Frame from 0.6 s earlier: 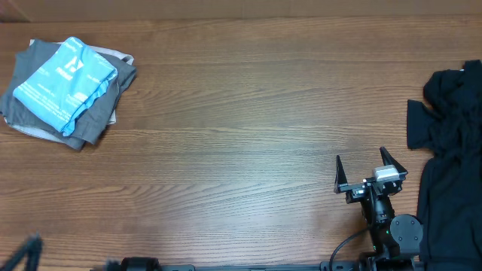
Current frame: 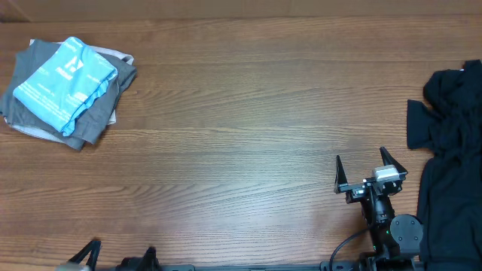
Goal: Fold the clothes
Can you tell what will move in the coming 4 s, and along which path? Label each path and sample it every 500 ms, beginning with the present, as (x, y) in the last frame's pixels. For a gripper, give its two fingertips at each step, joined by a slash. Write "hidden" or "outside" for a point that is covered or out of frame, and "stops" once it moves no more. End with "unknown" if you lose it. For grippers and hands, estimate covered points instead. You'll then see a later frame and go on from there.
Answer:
robot's left gripper: (99, 239)/(150, 246) (113, 174)/(160, 181) (127, 155)/(165, 154) (126, 163)/(162, 156) (126, 162)/(165, 158) (129, 160)/(169, 159) stops

